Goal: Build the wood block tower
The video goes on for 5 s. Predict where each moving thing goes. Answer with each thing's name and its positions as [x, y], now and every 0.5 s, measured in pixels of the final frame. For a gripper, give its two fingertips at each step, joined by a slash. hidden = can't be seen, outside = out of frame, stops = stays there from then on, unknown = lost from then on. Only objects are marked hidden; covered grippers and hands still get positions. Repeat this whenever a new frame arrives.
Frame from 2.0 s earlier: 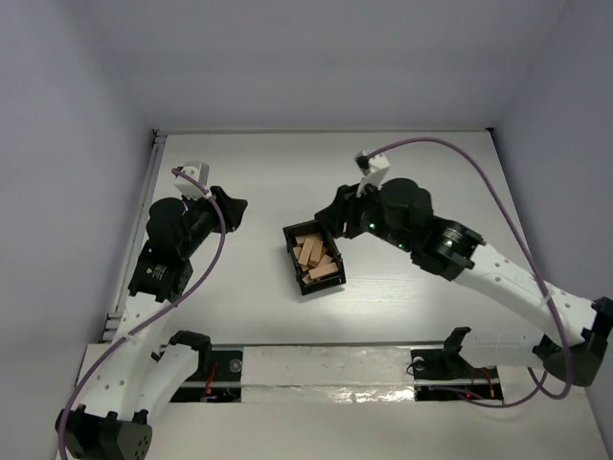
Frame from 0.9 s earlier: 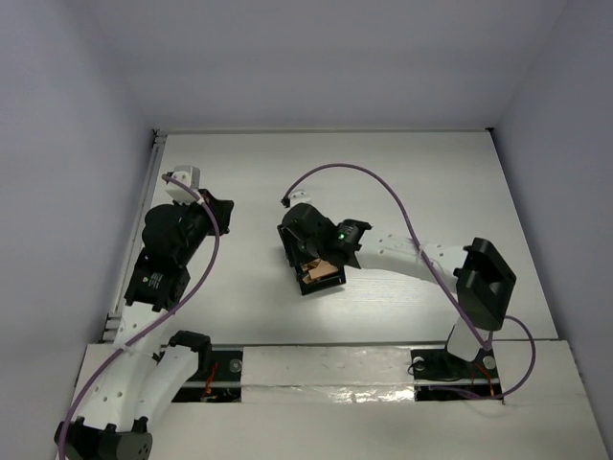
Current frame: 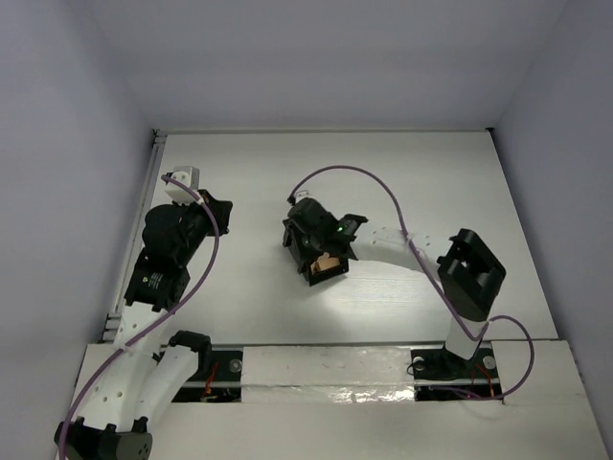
black plastic bin: [315, 248] [304, 237] [298, 242] [299, 242] [297, 240] [294, 237] [291, 235] [288, 236] [286, 238] [307, 221] [356, 182]
wood block: [328, 264] [317, 255] [315, 263] [320, 266] [324, 269] [328, 273] stops
wood block: [319, 265] hidden hidden hidden hidden hidden [312, 241] stops
wood block: hidden [304, 218] hidden hidden hidden hidden [336, 226] stops
robot's right gripper: [297, 251]/[301, 250] [291, 242]/[293, 241] [296, 237]/[298, 238] [302, 235]/[303, 237] [306, 235]/[306, 237] [304, 228]/[303, 231] [300, 218]/[299, 221] [302, 220]/[302, 223] [297, 226]/[297, 229] [295, 221]/[295, 224] [304, 206]/[303, 208]

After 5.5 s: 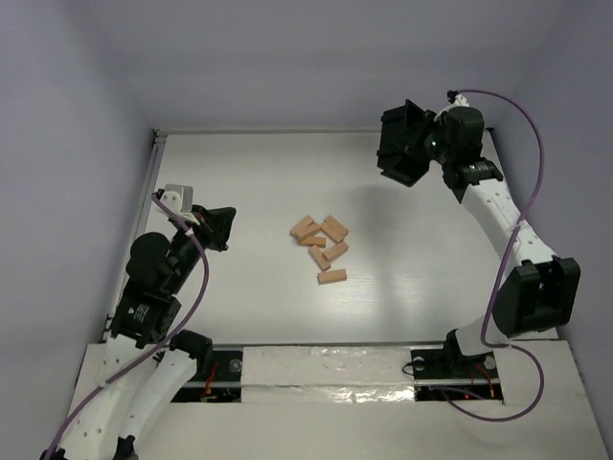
black plastic bin: [405, 143] [434, 183] [441, 189] [442, 189] [443, 187] [444, 186] stops
robot's left gripper: [233, 208]/[233, 208] [227, 213]/[227, 213] [230, 215]/[230, 215] [232, 216]/[232, 216] [246, 214]/[246, 214] [243, 210]/[243, 210] stops
robot's right gripper: [394, 136]/[396, 138] [419, 174]/[422, 175] [424, 172]/[431, 173] [419, 146]/[426, 148] [382, 224]/[382, 224] [394, 203]/[394, 203] [419, 196]/[419, 196] [345, 220]/[358, 221] [319, 270]/[319, 270] [317, 272]/[325, 270] [318, 261]/[327, 258]

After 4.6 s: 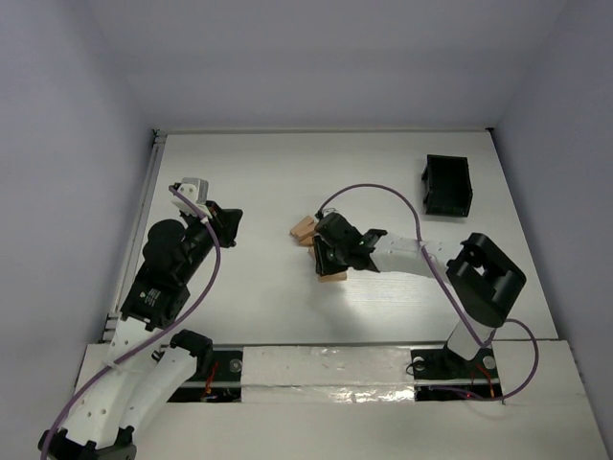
wood block: [319, 258] [319, 257] [307, 247] [301, 246] [295, 245] [293, 245] [293, 245] [293, 245] [293, 245] [295, 244] [298, 240]
wood block: [312, 241] [312, 241] [306, 235] [303, 231] stops
wood block: [307, 232] [307, 232] [301, 226] [300, 223] stops
robot's left gripper: [239, 210]/[239, 210] [240, 211]/[240, 211] [240, 211]/[240, 211] [241, 211]/[241, 211] [241, 210]/[241, 210] [253, 215]/[253, 215] [275, 243]/[275, 243] [288, 251]/[288, 251] [292, 256]/[292, 256] [296, 251]/[296, 251] [308, 241]/[308, 241]
robot's right gripper: [317, 269]/[325, 267] [317, 260]/[328, 257] [310, 253]/[318, 250] [293, 249]/[301, 245] [305, 239]/[305, 239] [340, 253]/[340, 253] [336, 255]/[345, 254] [333, 258]/[345, 257] [318, 254]/[328, 253] [319, 248]/[339, 246] [326, 247]/[348, 245]

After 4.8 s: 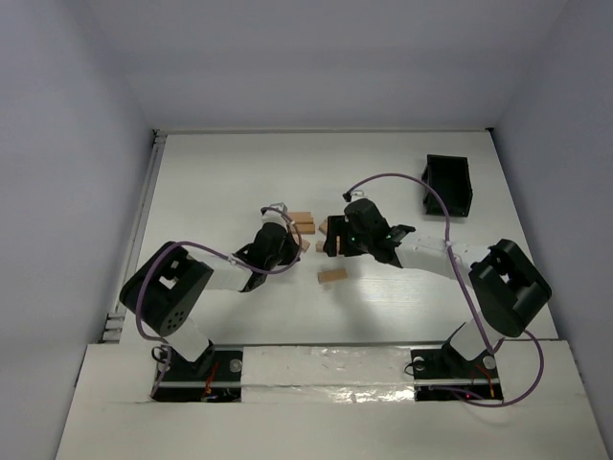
wood block: [298, 241] [298, 238] [298, 238] [298, 238] [298, 238] [297, 237] [295, 236] [302, 250] [304, 262] stops
robot's left gripper: [301, 247]/[301, 247] [305, 239]/[305, 239] [276, 233]/[279, 232] [261, 211]/[268, 209] [248, 212]/[260, 209] [247, 212]/[259, 209] [248, 213]/[260, 209] stops
robot's right gripper: [324, 247]/[345, 245] [325, 245]/[346, 243] [325, 245]/[347, 243] [298, 228]/[320, 226] [288, 236]/[316, 234] [284, 239]/[313, 237] [283, 236]/[311, 234] [292, 247]/[318, 245] [299, 262]/[326, 260] [289, 261]/[320, 259] [303, 246]/[334, 246]

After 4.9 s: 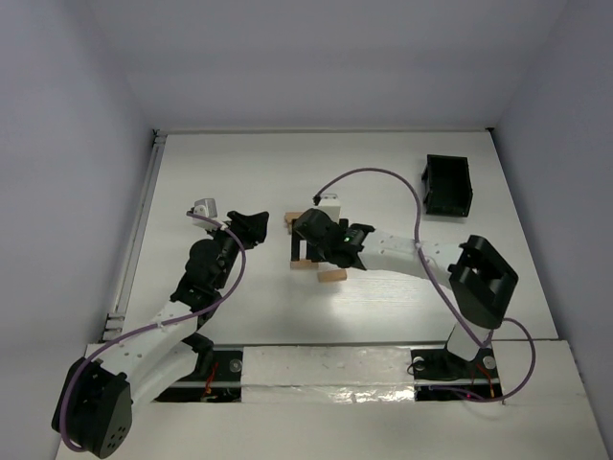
wood block: hidden hidden [331, 247] [334, 251] [337, 260] [338, 262] [338, 262] [338, 262] [338, 262] hidden hidden
robot's right gripper: [297, 249]/[329, 248] [321, 245]/[352, 246] [324, 247]/[353, 246] [329, 250]/[355, 250] [325, 259]/[352, 259] [324, 259]/[352, 259] [327, 246]/[347, 247] [334, 268]/[342, 268] [321, 273]/[352, 272] [317, 274]/[347, 270] [317, 276]/[344, 273]

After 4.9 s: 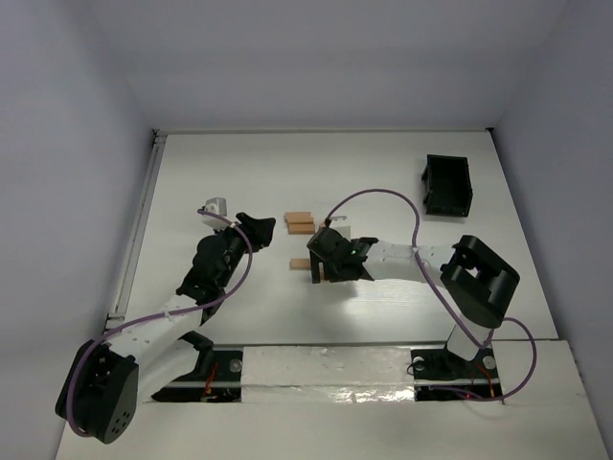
wood block: [329, 275] [327, 257] [324, 239] [321, 240] [339, 232] [339, 235] [337, 242] stops
robot's right gripper: [318, 275]/[345, 272] [311, 266]/[339, 263] [310, 236]/[337, 235] [308, 240]/[333, 239] [326, 229]/[352, 229] [326, 234]/[352, 233] [324, 242]/[351, 239] [326, 242]/[353, 239] [320, 239]/[348, 235] [324, 238]/[353, 235] [326, 241]/[352, 238]

